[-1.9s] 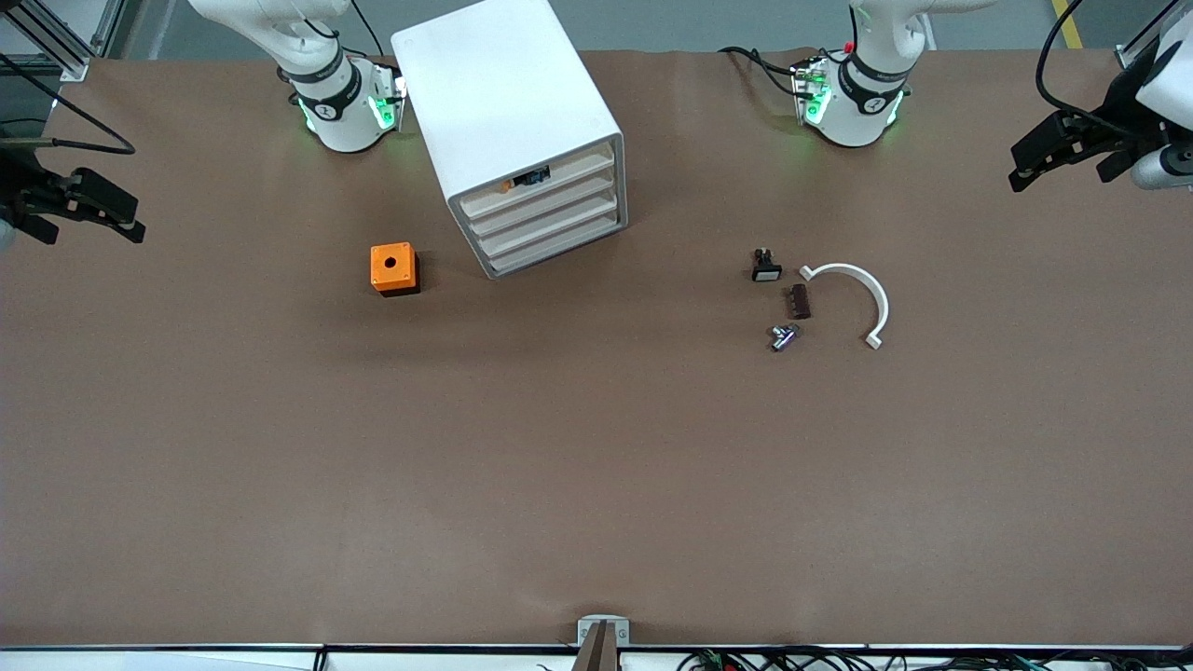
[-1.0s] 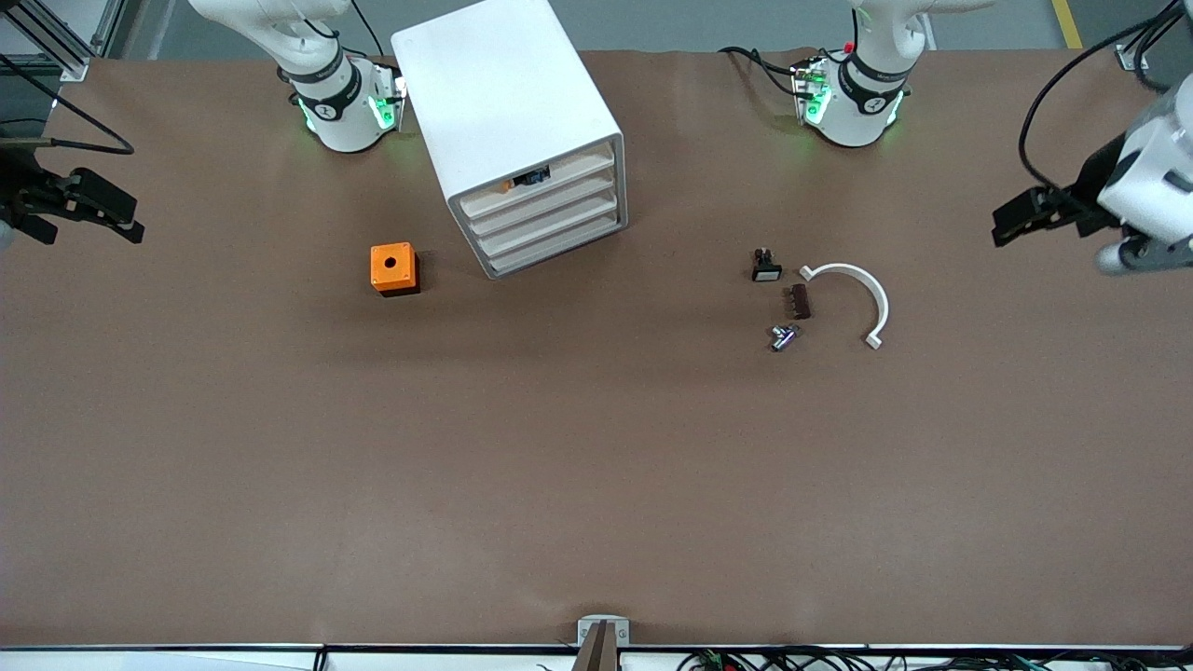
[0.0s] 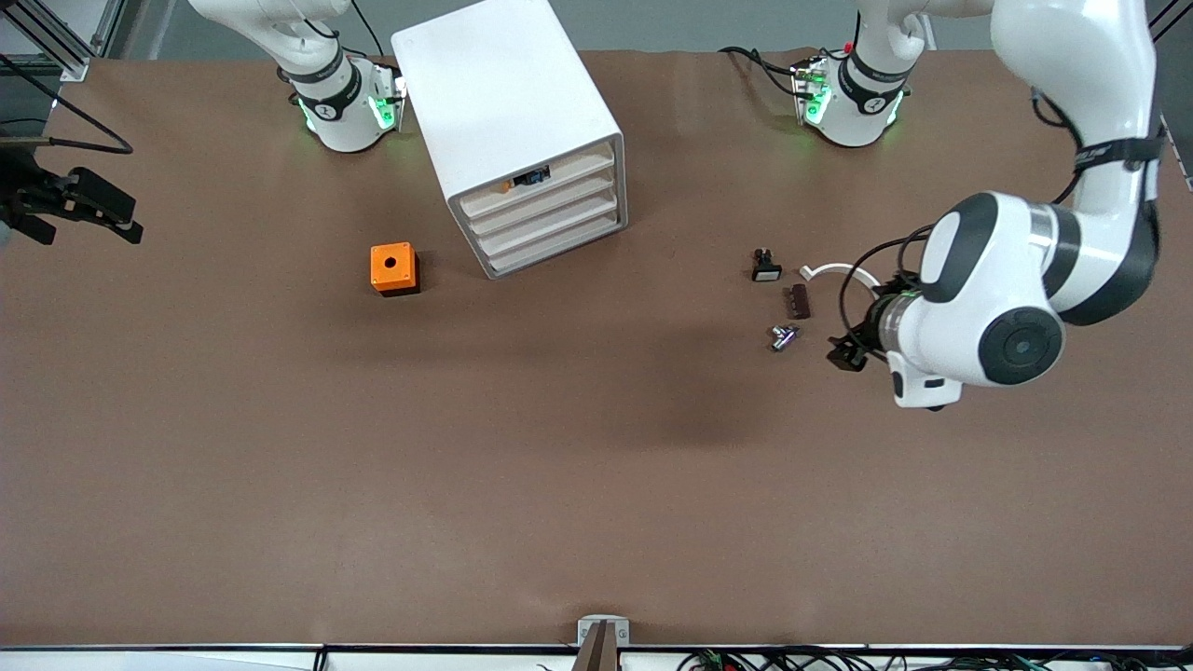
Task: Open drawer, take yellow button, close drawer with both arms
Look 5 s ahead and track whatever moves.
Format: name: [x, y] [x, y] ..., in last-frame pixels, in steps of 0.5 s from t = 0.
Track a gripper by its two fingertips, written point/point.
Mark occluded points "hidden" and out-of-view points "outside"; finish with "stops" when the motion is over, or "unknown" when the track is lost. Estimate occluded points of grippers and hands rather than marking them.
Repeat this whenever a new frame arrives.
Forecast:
white drawer: [509, 114] [509, 114] [509, 114] [509, 114] [509, 114] [509, 114] [509, 114] [509, 114] [524, 144] [558, 208] [559, 219]
yellow button with black body: [526, 181] [526, 181] [526, 181] [526, 181] [526, 181] [526, 181] [526, 181] [526, 181] [540, 203] [576, 254] [572, 269]
robot's left gripper: [836, 337]/[874, 290] [733, 335]/[741, 279] [650, 304]/[646, 256] [595, 251]/[586, 218] [571, 217]/[566, 198] [564, 190]/[560, 173] [563, 188]/[559, 171] [558, 178]/[555, 166] [570, 198]/[568, 192] [614, 262]/[612, 256] [635, 287]/[627, 260]
robot's right gripper: [57, 238]/[138, 237] [55, 246]/[136, 244] [124, 266]/[200, 271] [216, 258]/[284, 278] [284, 248]/[343, 279] [296, 258]/[351, 295] [297, 259]/[352, 296] [300, 262]/[354, 299] [303, 264]/[357, 301] [383, 242]/[431, 284] [481, 225]/[523, 268]

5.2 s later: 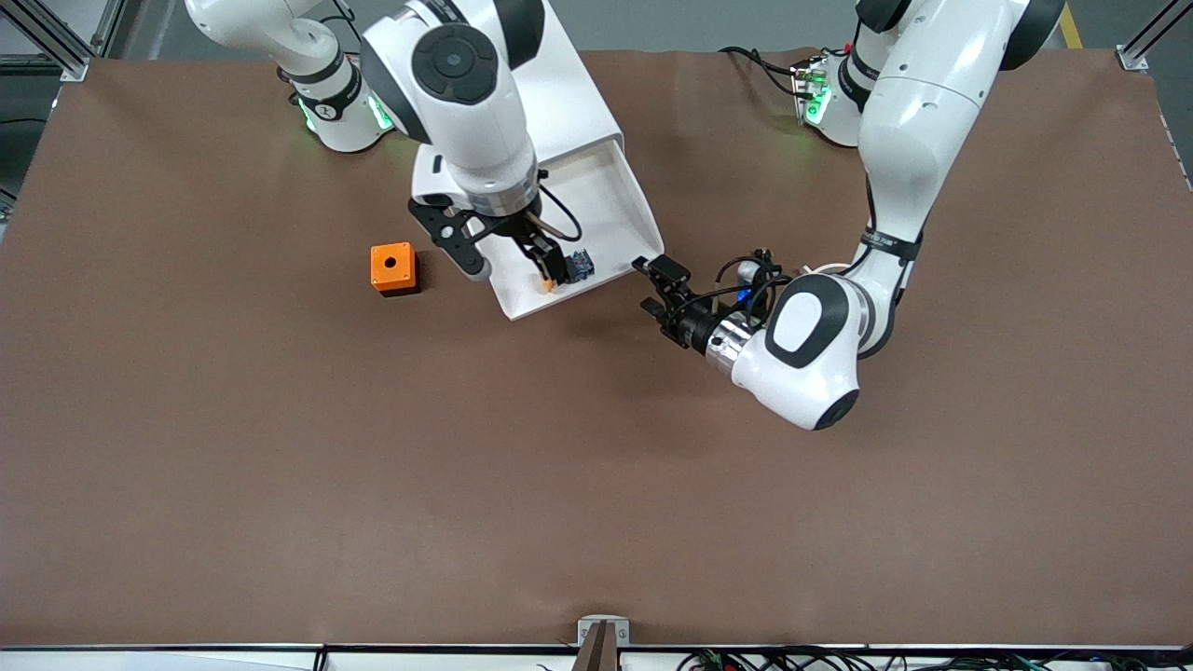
white drawer: [557, 220] [557, 220] [557, 220] [557, 220] [557, 220] [557, 220] [557, 220] [557, 220] [557, 220] [548, 201] [524, 150]
yellow button with black body: [569, 272] [569, 272] [569, 272] [569, 272] [574, 270] [552, 266] [439, 277] [288, 315] [201, 358] [178, 376] [209, 378]
robot's left gripper: [642, 299]/[634, 262] [699, 349]/[705, 298] [726, 358]/[739, 307] [743, 362]/[764, 310] [756, 361]/[783, 313] [735, 356]/[774, 315] [715, 318]/[772, 296] [681, 302]/[741, 289] [643, 315]/[699, 304] [593, 285]/[647, 279] [559, 230]/[612, 228]
robot's right gripper: [507, 231]/[548, 273] [528, 251]/[567, 292] [537, 251]/[573, 292] [547, 261]/[568, 285] [559, 261]/[572, 274] [553, 251]/[567, 265] [429, 274]/[448, 286] [230, 321]/[253, 326] [158, 365]/[181, 365] [160, 390]/[180, 389] [200, 381]/[219, 380]

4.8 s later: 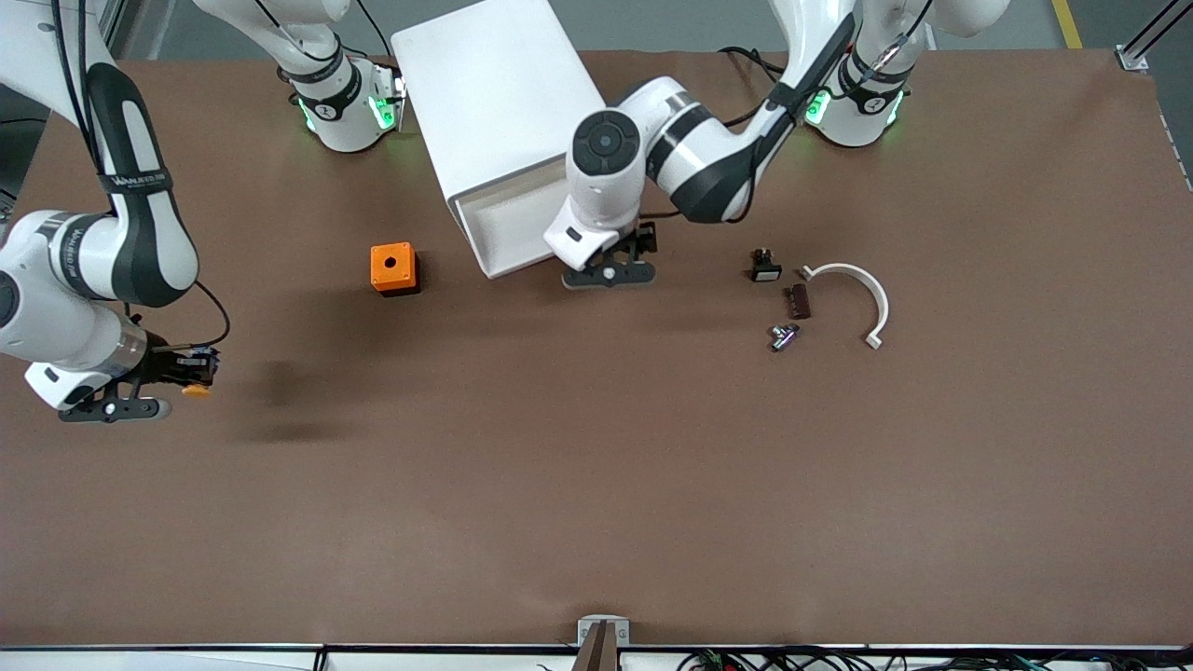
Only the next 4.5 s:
white drawer: [537, 179] [509, 114] stops
yellow button with black body: [199, 373] [220, 386] [222, 395] stops
robot's left gripper: [574, 255]/[628, 252] [546, 204]/[598, 200] [542, 195]/[594, 187] [548, 195]/[598, 185] [608, 248]/[660, 228] [712, 319]/[764, 290] [863, 322]/[924, 297] [960, 291]/[1029, 272] [980, 267]/[1054, 252] [1025, 226]/[1105, 217]
robot's right gripper: [187, 380]/[206, 379] [207, 393]/[224, 392] [208, 402]/[226, 401] [183, 414]/[226, 411] [128, 405]/[189, 401] [63, 366]/[138, 361] [53, 349]/[134, 346] [50, 327]/[133, 325] stops

